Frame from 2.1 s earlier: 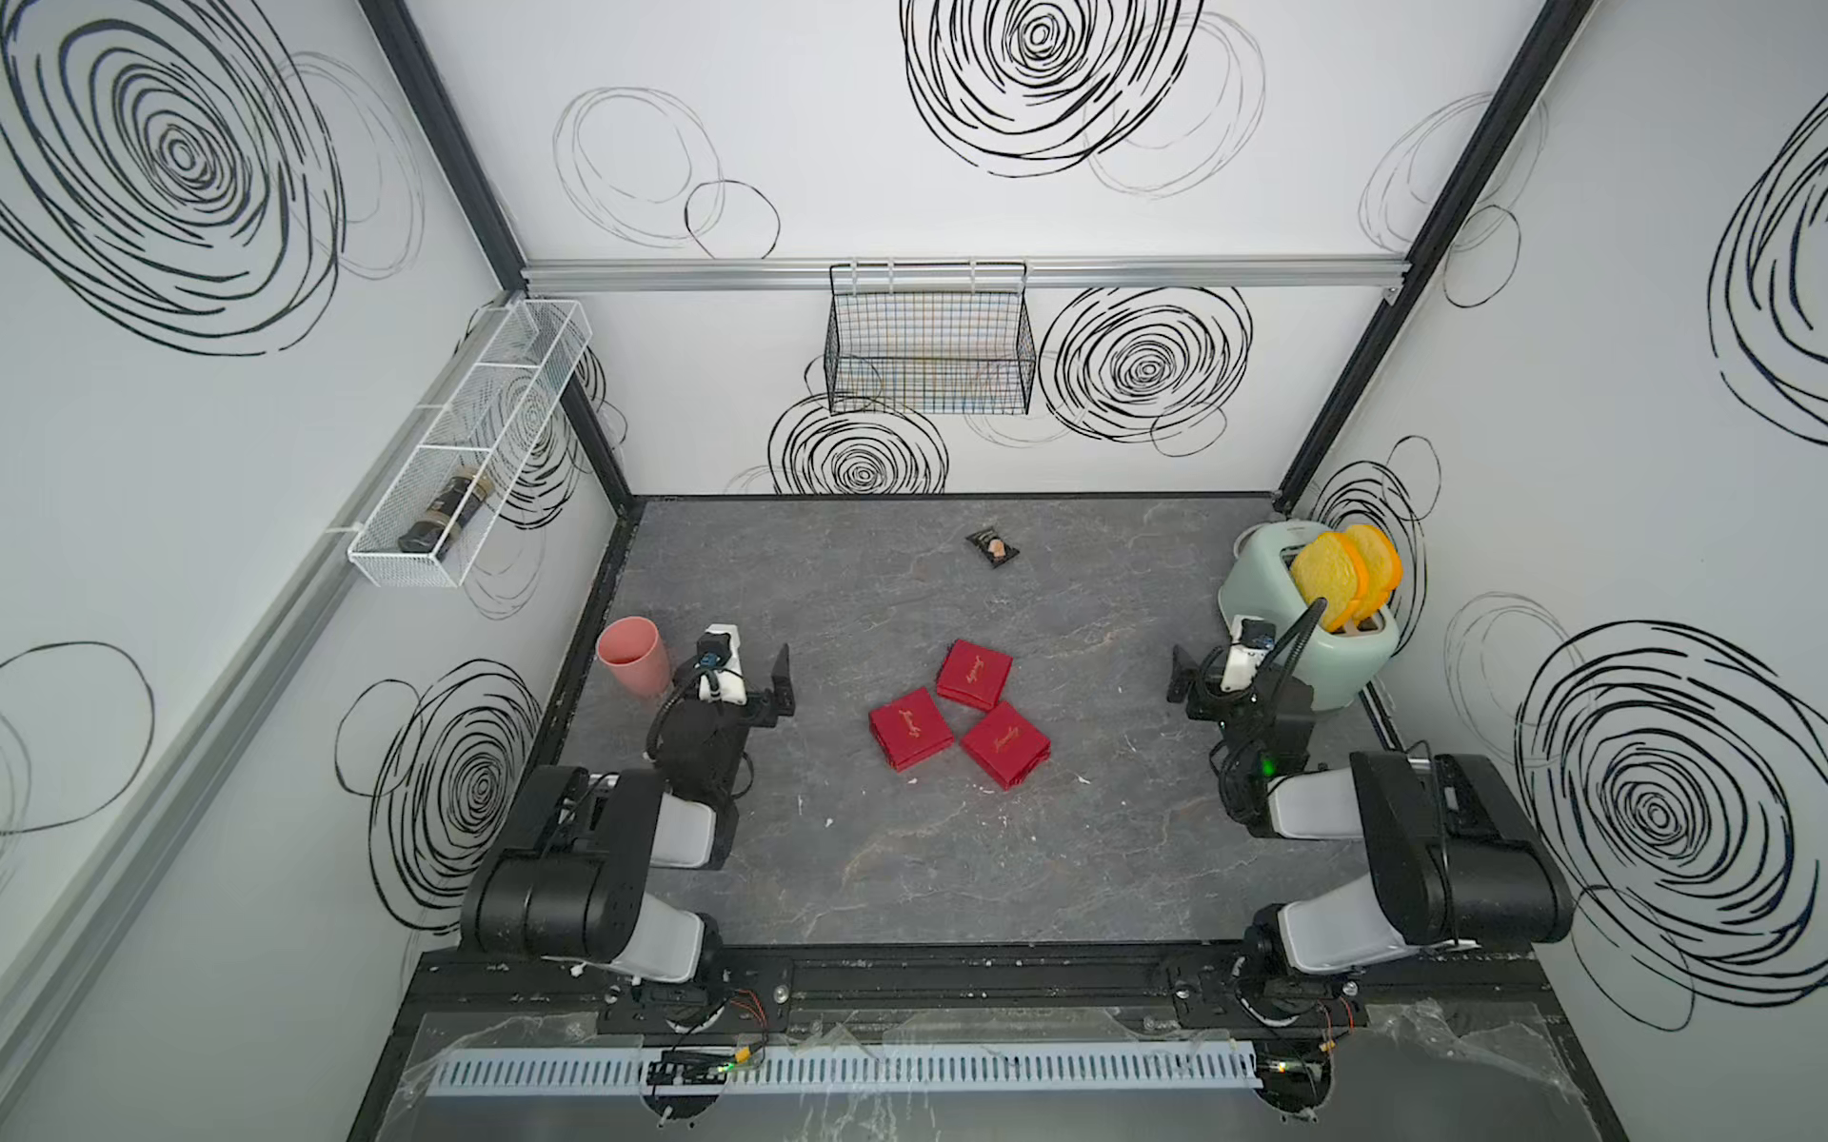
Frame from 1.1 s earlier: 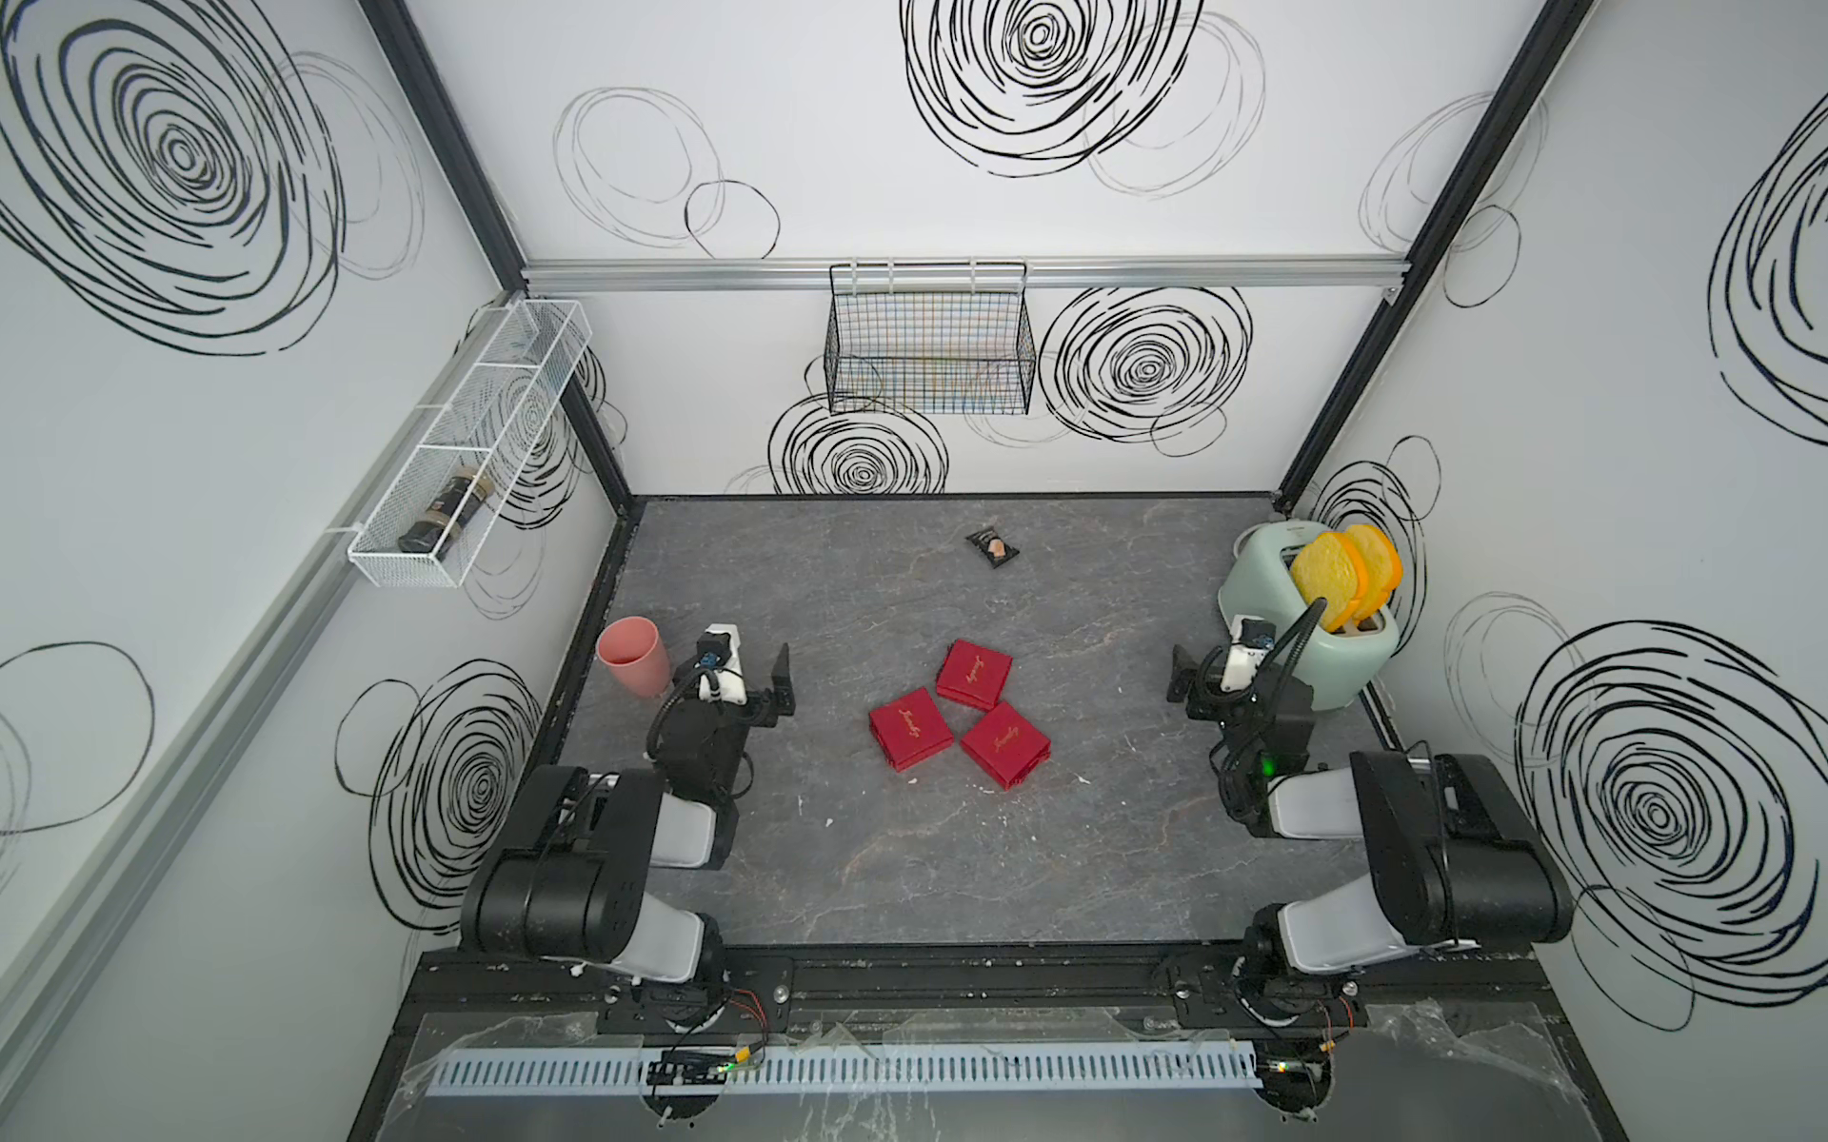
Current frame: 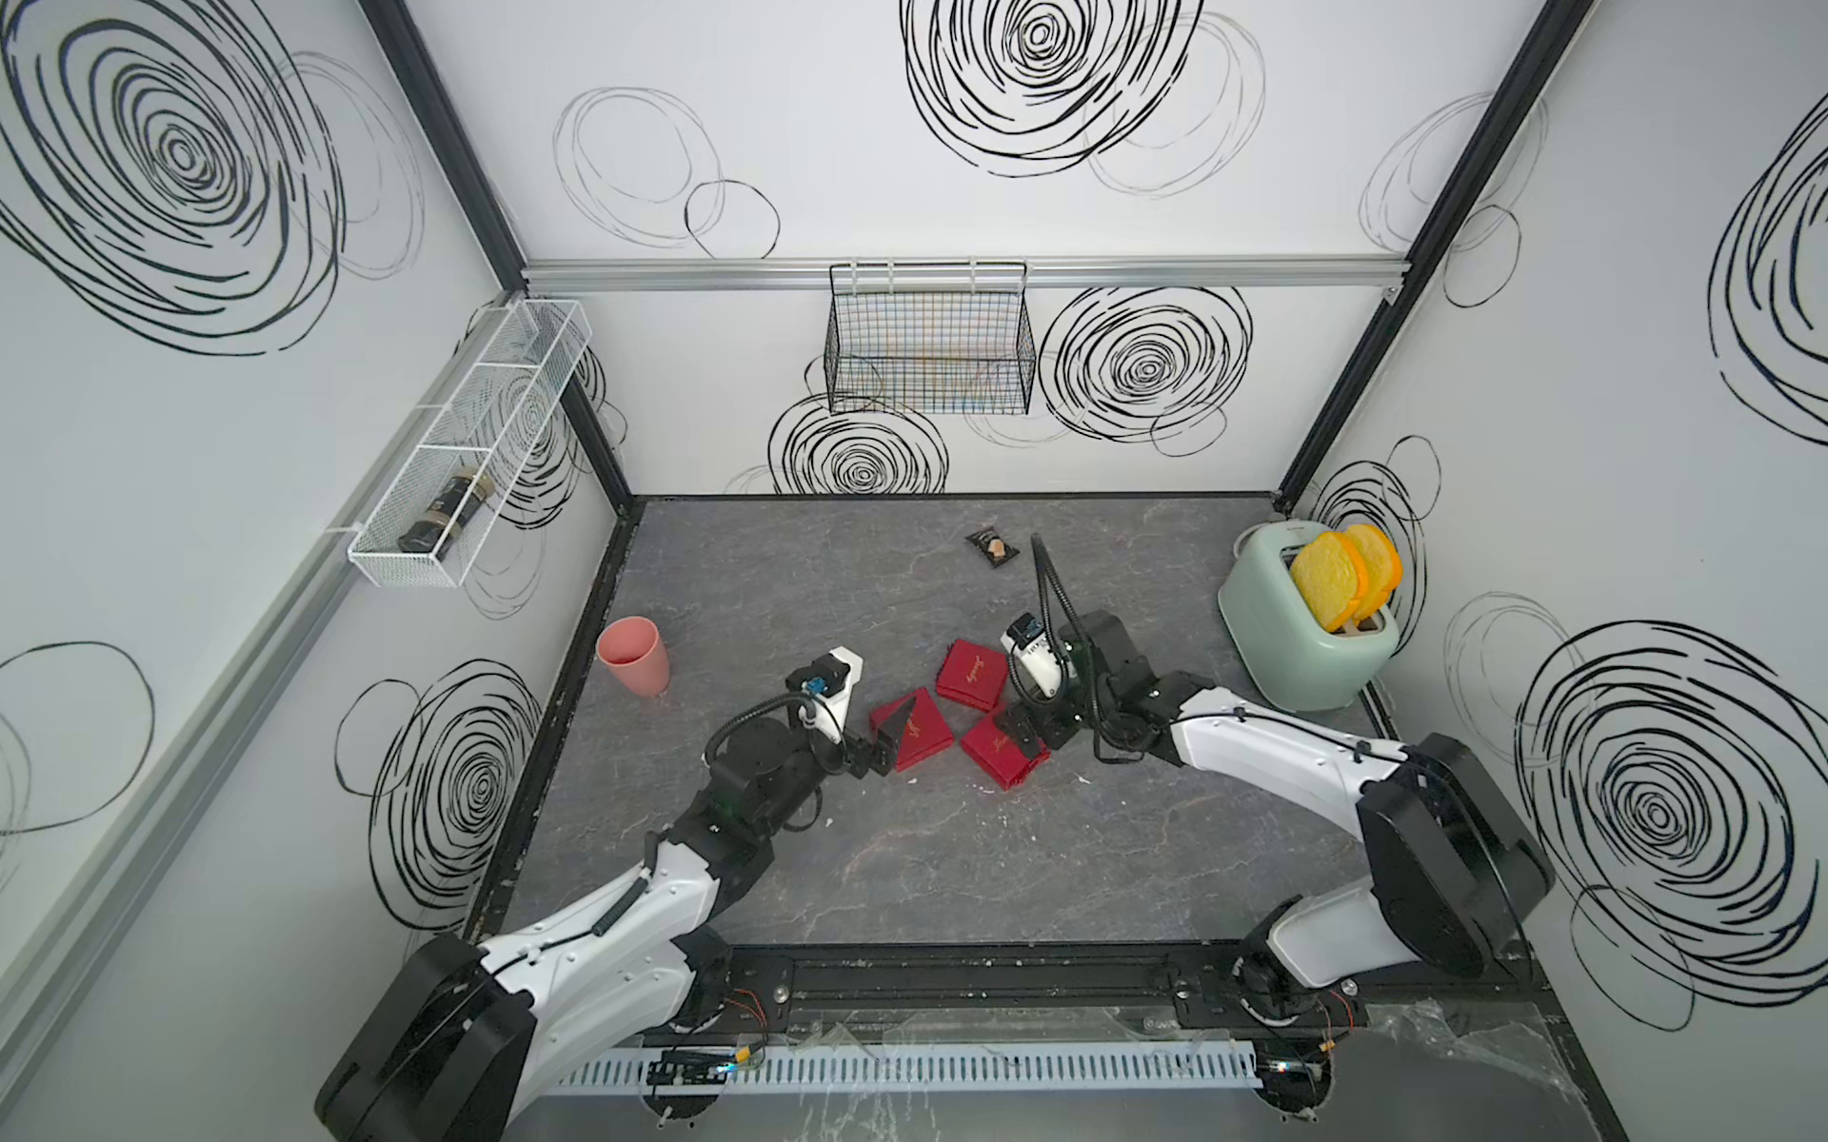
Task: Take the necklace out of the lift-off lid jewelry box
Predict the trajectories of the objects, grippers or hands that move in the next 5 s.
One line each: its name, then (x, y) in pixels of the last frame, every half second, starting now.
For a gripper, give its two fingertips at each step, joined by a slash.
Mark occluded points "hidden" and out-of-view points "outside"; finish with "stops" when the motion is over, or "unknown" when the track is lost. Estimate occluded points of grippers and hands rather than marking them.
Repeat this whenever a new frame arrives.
red jewelry box lid: (1005, 742) (1005, 742) (1005, 742) (1005, 742) (1004, 742) (1001, 725) (998, 703) (987, 714) (971, 732) stops
red jewelry box base: (1005, 751) (1005, 751) (1005, 751) (1005, 751) (1004, 749) (999, 730) (992, 708) (982, 717) (965, 734) stops
left gripper: (911, 708)/(851, 674) (923, 726)/(863, 694) (929, 731)/(869, 697) (931, 731)/(871, 697) (931, 731)/(871, 697) (934, 731)/(878, 694) (941, 734)/(895, 690) (948, 744)/(918, 691) (949, 757)/(927, 698) stops
right gripper: (1002, 722)/(1040, 688) (987, 750)/(1022, 709) (982, 760)/(1019, 717) (977, 762)/(1017, 717) (978, 758)/(1017, 716) (985, 735)/(1022, 695) (993, 712)/(1024, 666) (991, 724)/(1007, 665) (977, 747)/(983, 683) stops

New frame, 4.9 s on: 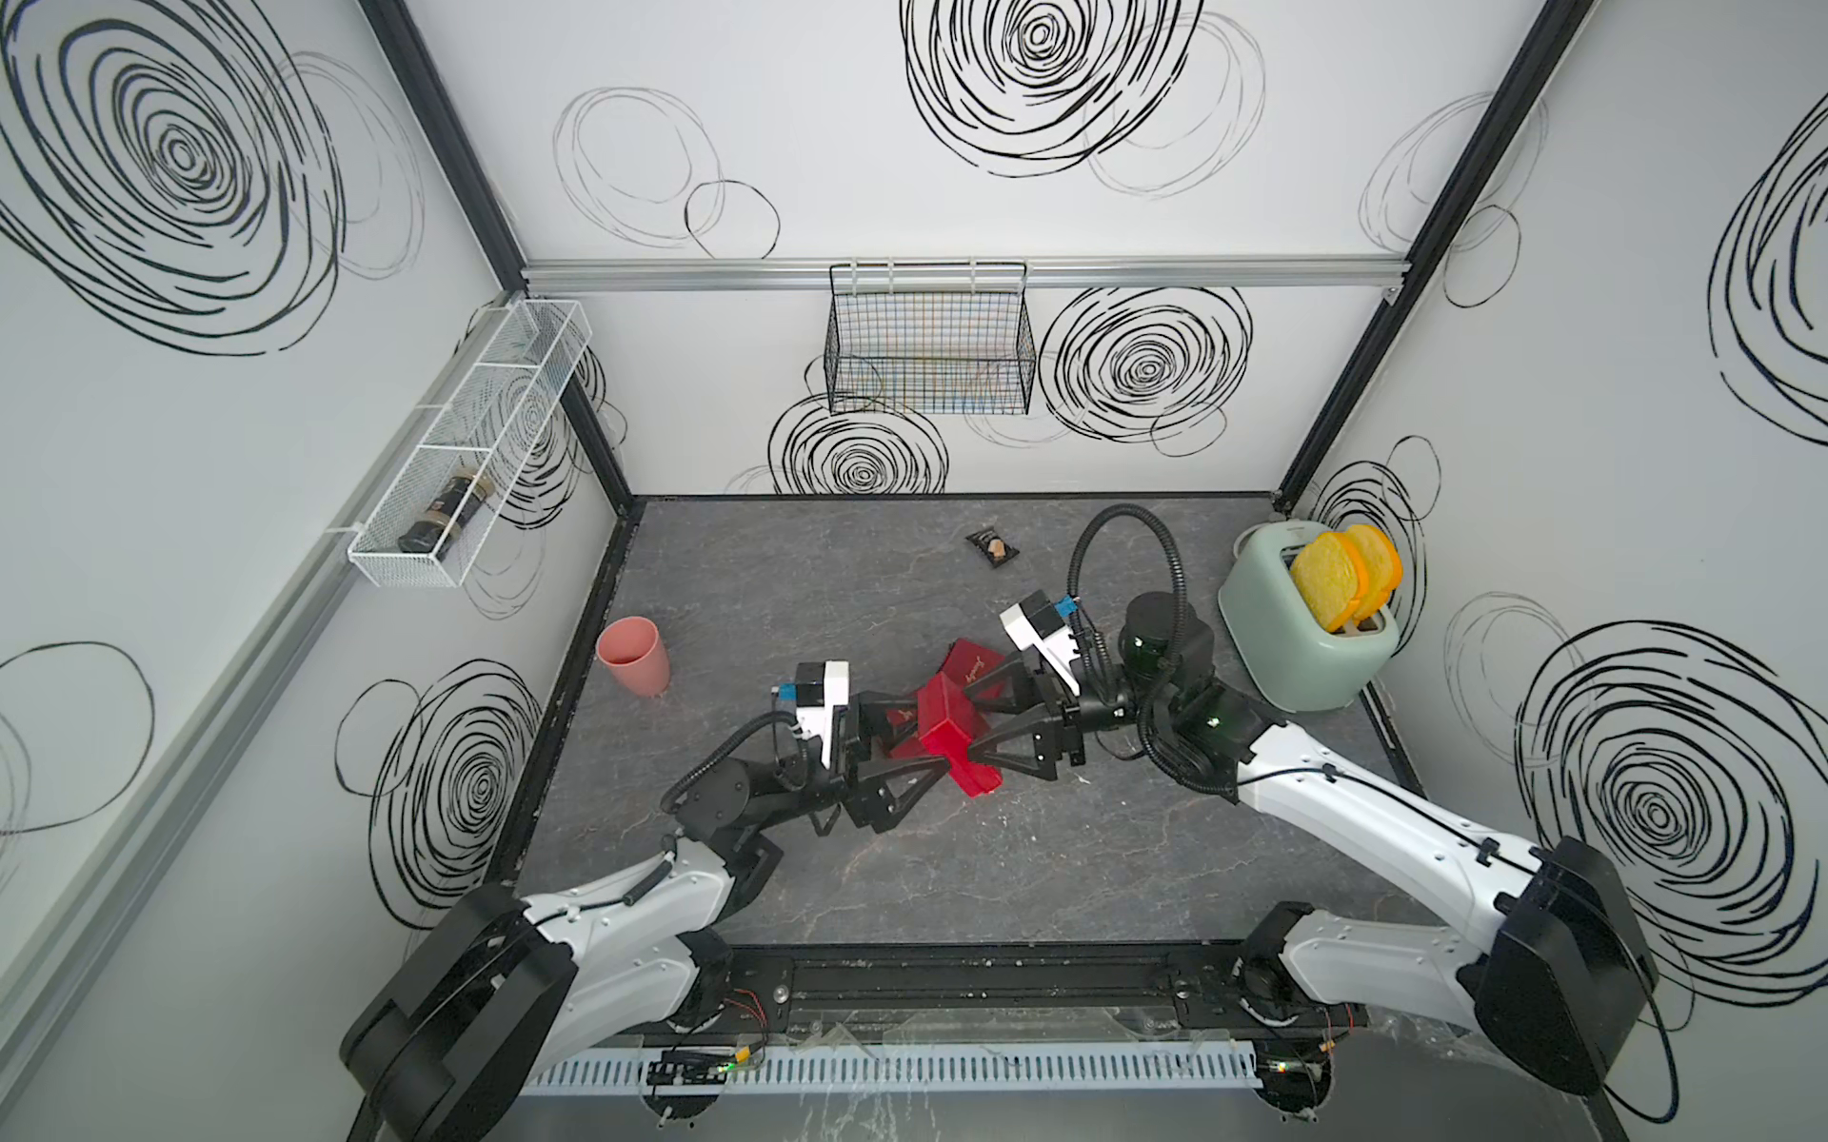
red jewelry box lid: (960, 737) (974, 731) (1035, 724) (1096, 717) (1145, 711) stops
red jewelry box base: (954, 737) (957, 739) (955, 745) (953, 750) (951, 754) (957, 768) (971, 794) (977, 809) (980, 808) (985, 765) (1020, 766)
black foam insert: hidden hidden hidden hidden (965, 748) (971, 762) (985, 791) (991, 805) (993, 803) (992, 764) (1021, 763)
thin silver necklace: hidden hidden hidden hidden hidden hidden (985, 791) (991, 804) (994, 801) (994, 764) (1024, 763)
left gripper: (948, 765)/(931, 702) (951, 765)/(931, 705) (948, 771)/(926, 711) (945, 777)/(921, 717) (943, 782)/(917, 722) (948, 794)/(925, 734) (957, 825)/(943, 751) (961, 841)/(953, 761) (963, 842)/(955, 761) (965, 814)/(947, 738) (954, 792)/(916, 731)
right gripper: (968, 754)/(968, 688) (983, 748)/(983, 682) (1032, 742)/(1034, 683) (1080, 736)/(1085, 684) (1120, 731)/(1125, 682) (1077, 711)/(1088, 679) (1028, 742)/(1031, 705) (1004, 774)/(1008, 745) (994, 781)/(999, 762) (1006, 746)/(1012, 734) (1036, 758)/(1041, 744)

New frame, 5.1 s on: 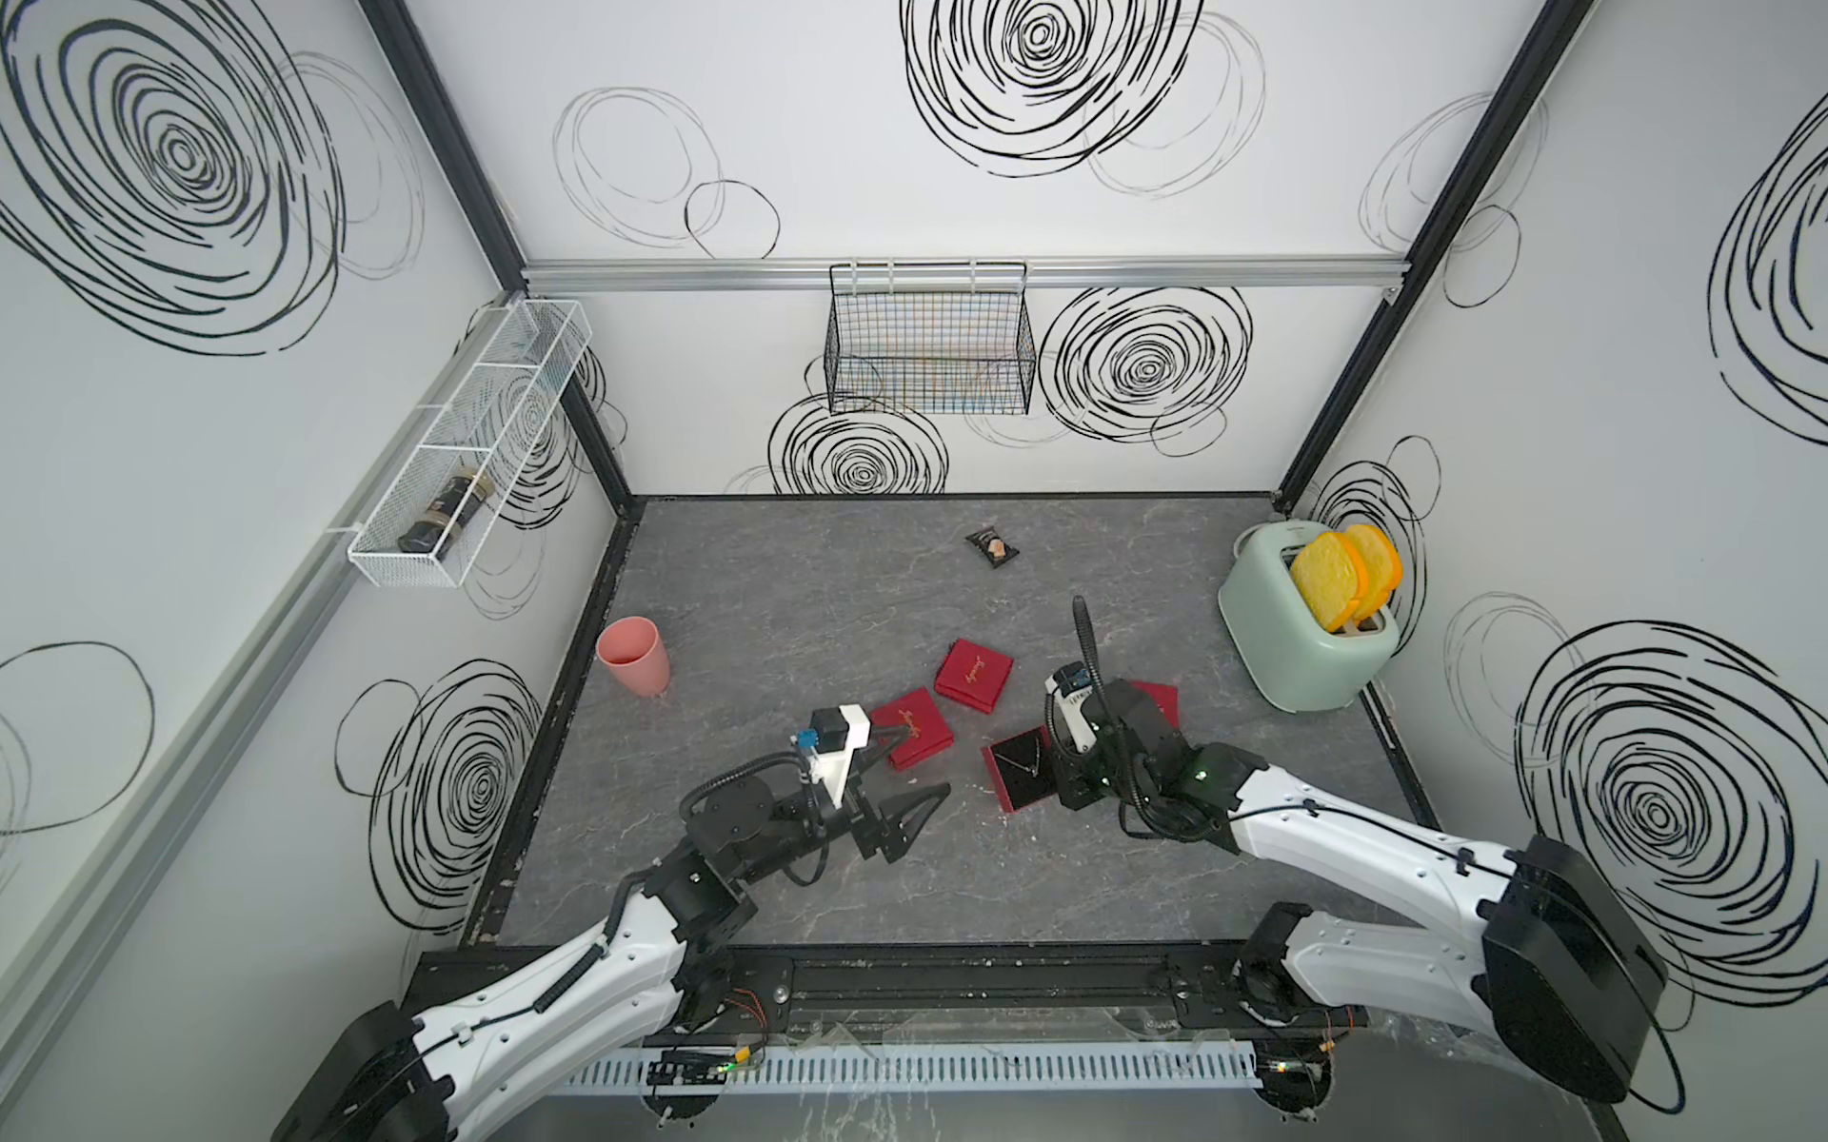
left gripper: (951, 788)/(908, 731) (949, 792)/(905, 735) (947, 797)/(902, 740) (946, 800)/(900, 743) (949, 803)/(904, 748) (953, 807)/(907, 753) (957, 811)/(911, 757) (963, 809)/(917, 755) (994, 801)/(945, 749) (1008, 791)/(963, 742) (1015, 777)/(972, 735)

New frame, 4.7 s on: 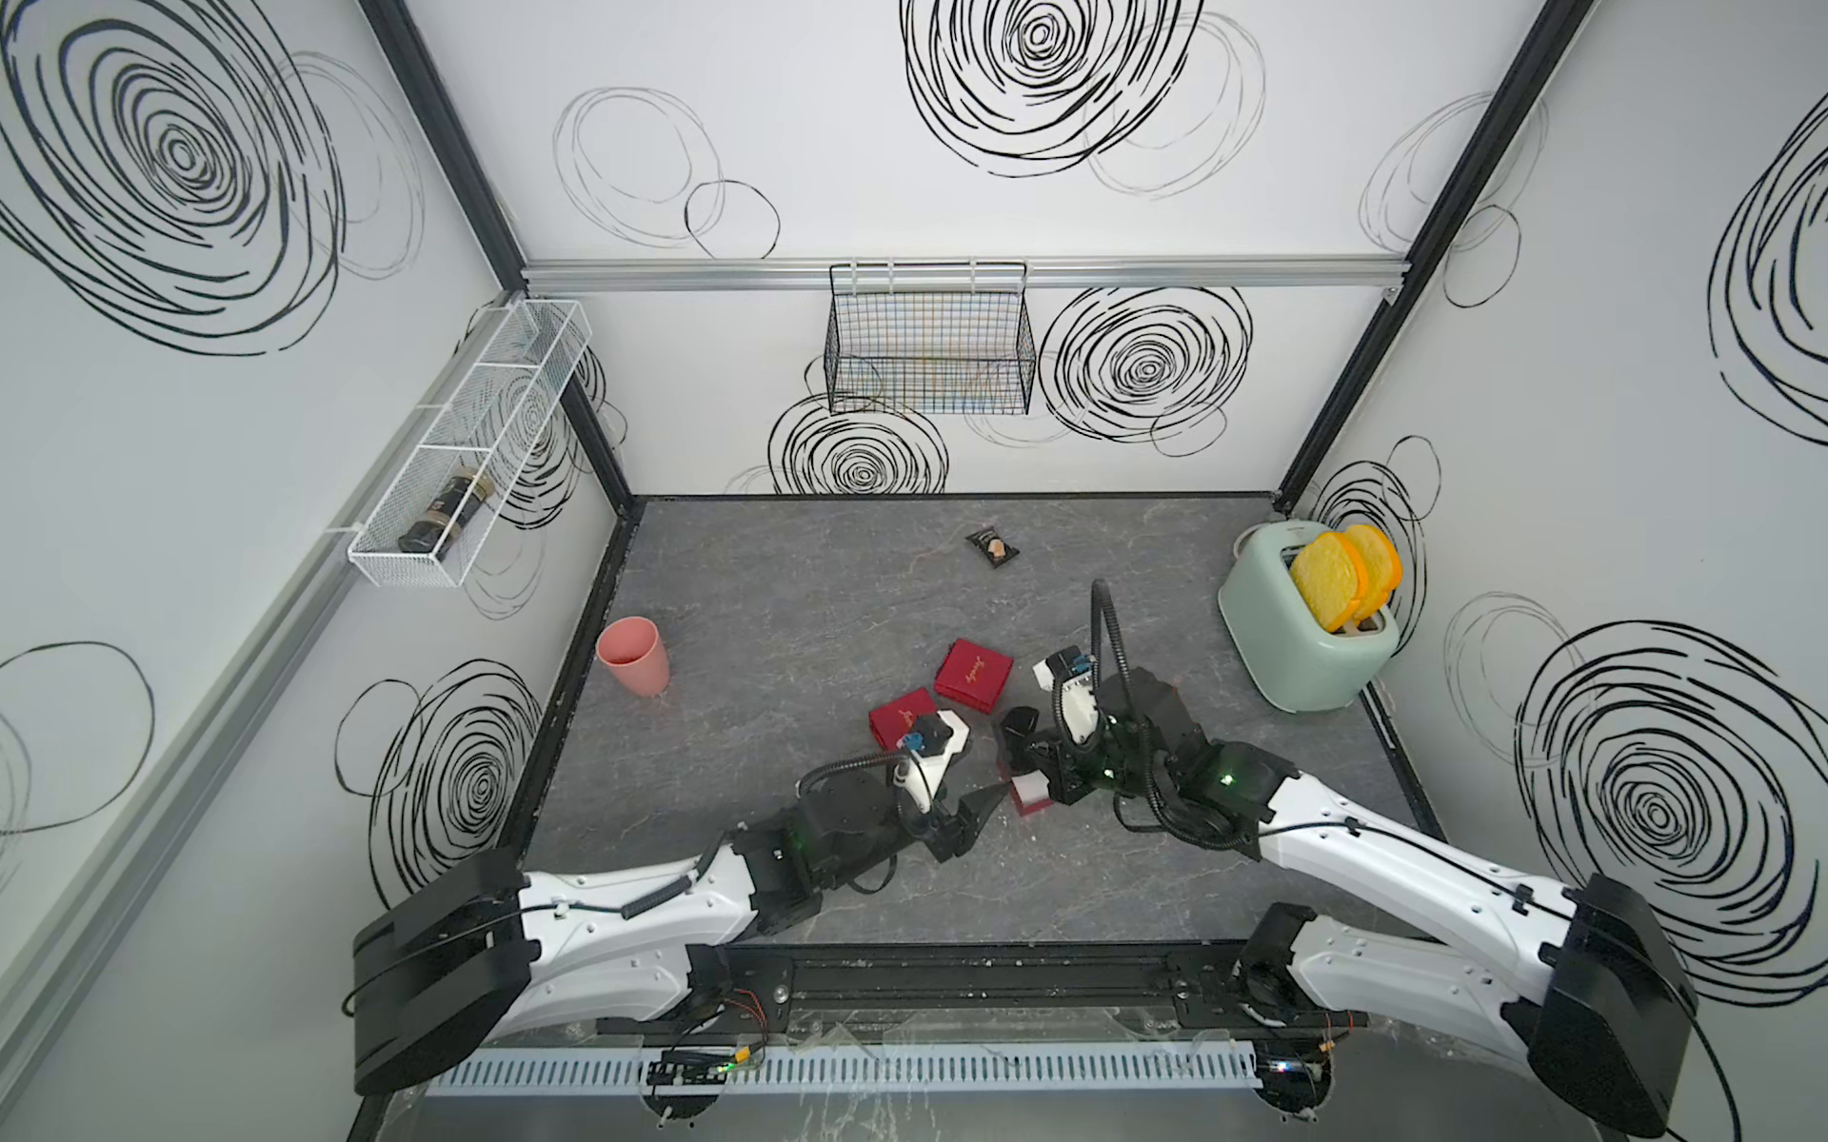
black foam insert: (1023, 739) (1011, 737) (1005, 737) (1007, 738) (1008, 740) (1004, 741) (1001, 744) (998, 745) (985, 731) (996, 741) (1010, 760)
thin silver necklace: hidden hidden hidden hidden hidden hidden hidden hidden (983, 728) (1001, 749) (1016, 769)
left gripper: (1011, 785)/(965, 737) (1017, 771)/(977, 734) (1014, 768)/(980, 734) (1006, 760)/(984, 738) (998, 753)/(987, 742) (988, 752)/(981, 742) (981, 751)/(975, 742) (980, 751)/(974, 742) (969, 737)/(964, 729) (975, 752)/(970, 743) (984, 775)/(981, 766)

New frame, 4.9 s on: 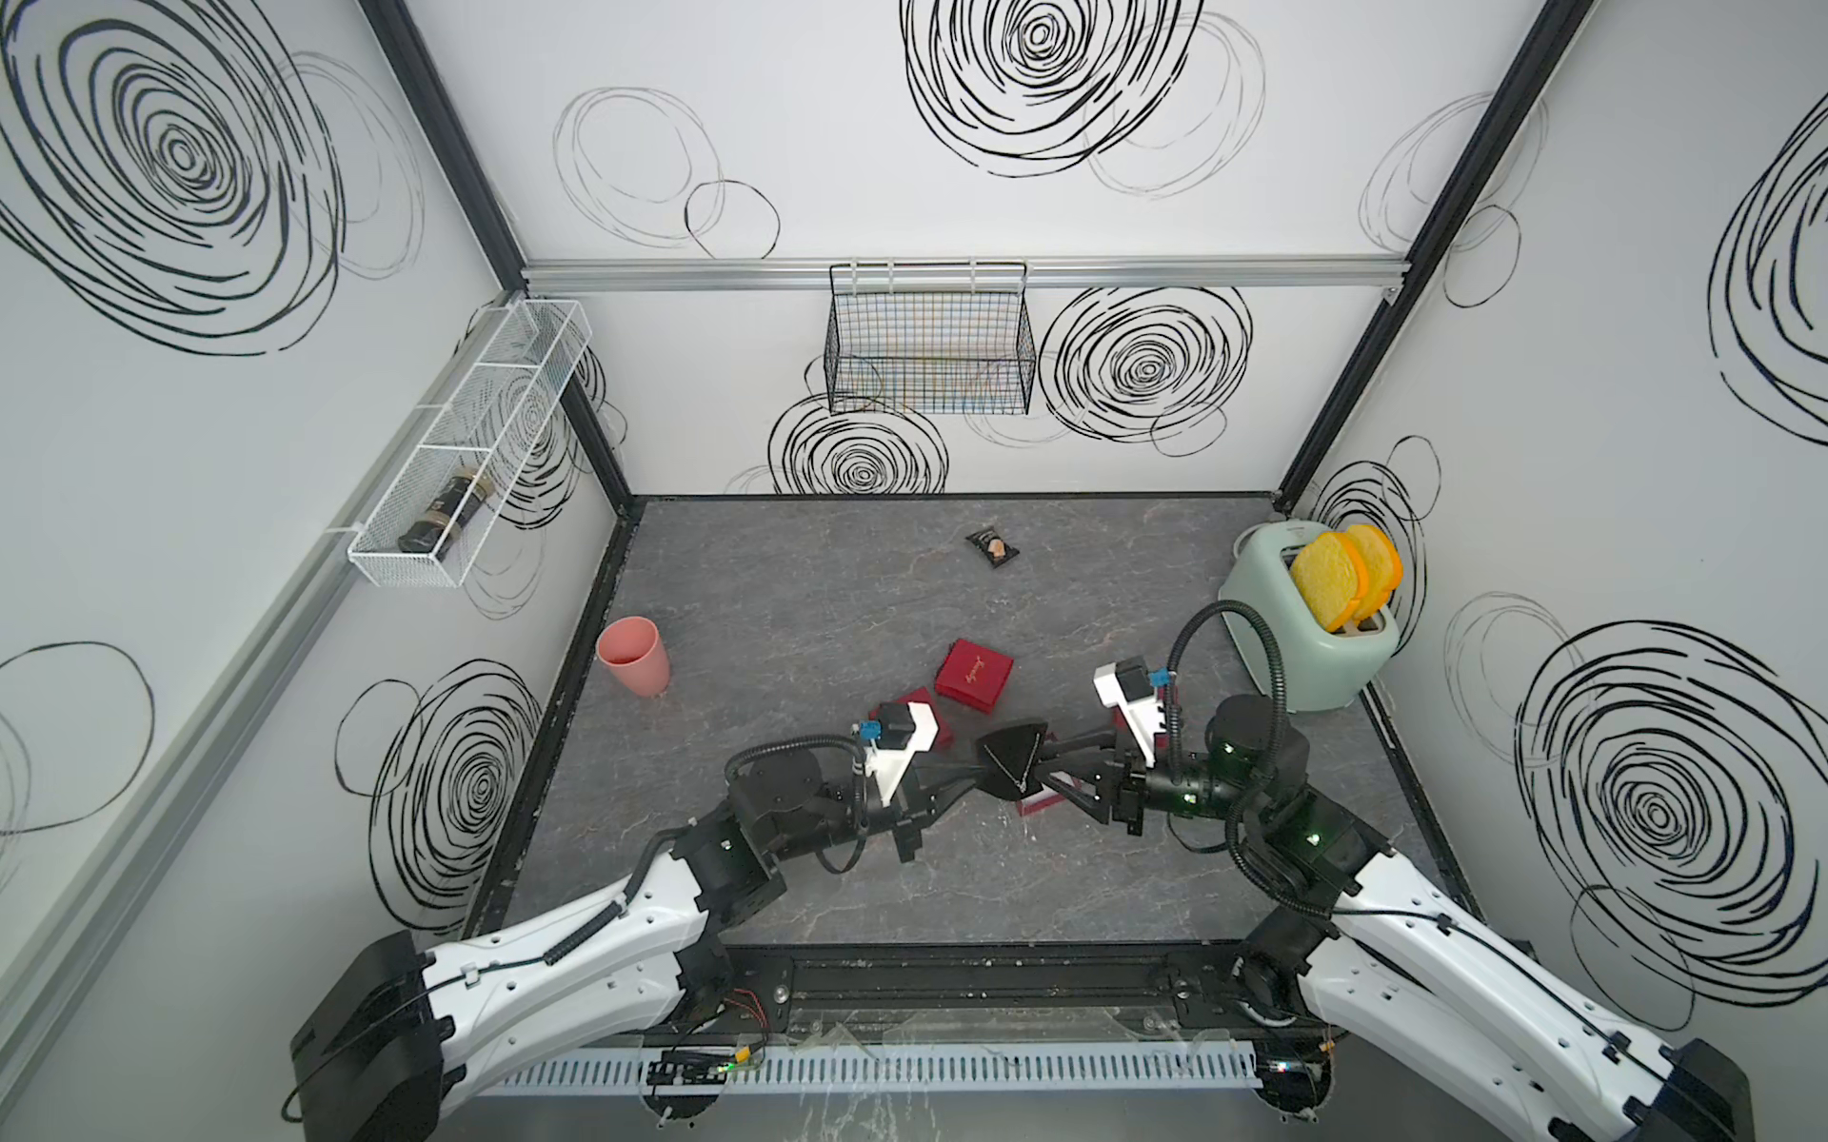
black foam insert: (1011, 759) (1006, 764) (1003, 769) (1007, 757) (1007, 747) (995, 771) (988, 785) (988, 785) (990, 786) (1001, 791) (1001, 809)
thin silver necklace: (1017, 768) (1014, 773) (1012, 777) (1014, 767) (1012, 759) (1001, 779) (994, 791) (994, 791) (992, 791) (978, 775) (965, 720)
left gripper: (985, 774)/(983, 765) (979, 780)/(976, 771) (975, 787)/(972, 777) (978, 801)/(968, 771) (963, 804)/(942, 763) (961, 808)/(944, 776) (964, 808)/(955, 788) (964, 801)/(959, 792) (961, 789)/(958, 783) (950, 735)/(947, 729) (957, 671)/(955, 665)
right gripper: (1040, 779)/(1043, 748) (1036, 787)/(1043, 758) (1034, 793)/(1042, 769) (1034, 779)/(1038, 769) (1034, 773)/(1037, 765) (1025, 792)/(1028, 783) (1020, 802)/(1023, 794) (1020, 802)/(1023, 794) (1022, 805)/(1025, 796) (1031, 812)/(1034, 804) (1032, 829)/(1035, 820)

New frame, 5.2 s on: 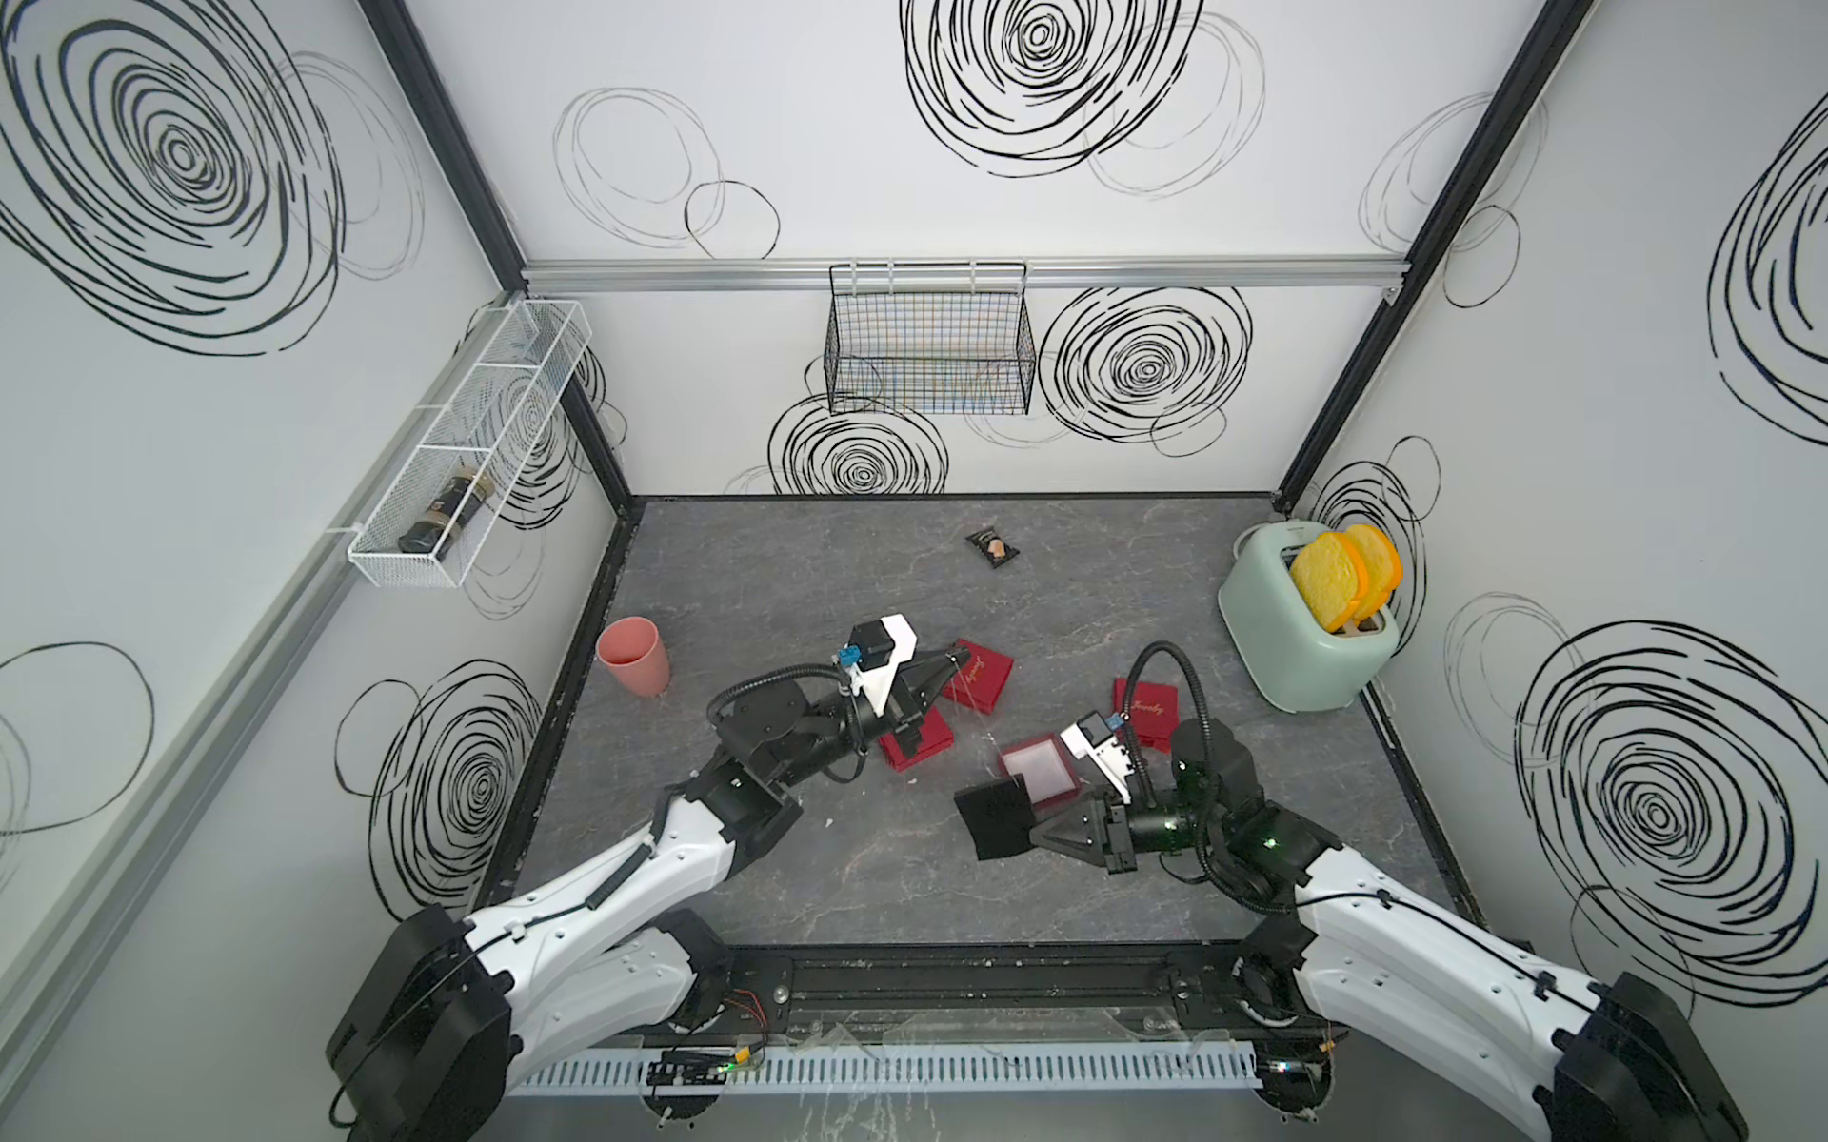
black foam insert: (997, 819) (988, 837) (994, 820) (1005, 797) (1025, 769) (1048, 749) (1048, 757) (1040, 754) (1035, 775) (1041, 782) (1047, 785)
thin silver necklace: (963, 694) (951, 620) hidden hidden hidden hidden hidden hidden hidden hidden hidden
left gripper: (965, 654)/(963, 648) (954, 574)/(951, 568) (943, 512)/(938, 509) (870, 560)/(866, 555) (792, 601)/(787, 591) (806, 629)/(792, 604) (925, 688)/(908, 671) (991, 802)/(965, 771) (1003, 819)/(982, 783) (1017, 820)/(999, 781) (1022, 819)/(1007, 779)
right gripper: (1028, 837)/(1031, 828) (1020, 854)/(1023, 845) (1022, 838)/(1025, 829) (1032, 817)/(1035, 809) (1051, 795)/(1053, 786) (1071, 778)/(1073, 769) (1068, 782)/(1071, 774) (1060, 774)/(1063, 765) (1060, 788)/(1063, 779) stops

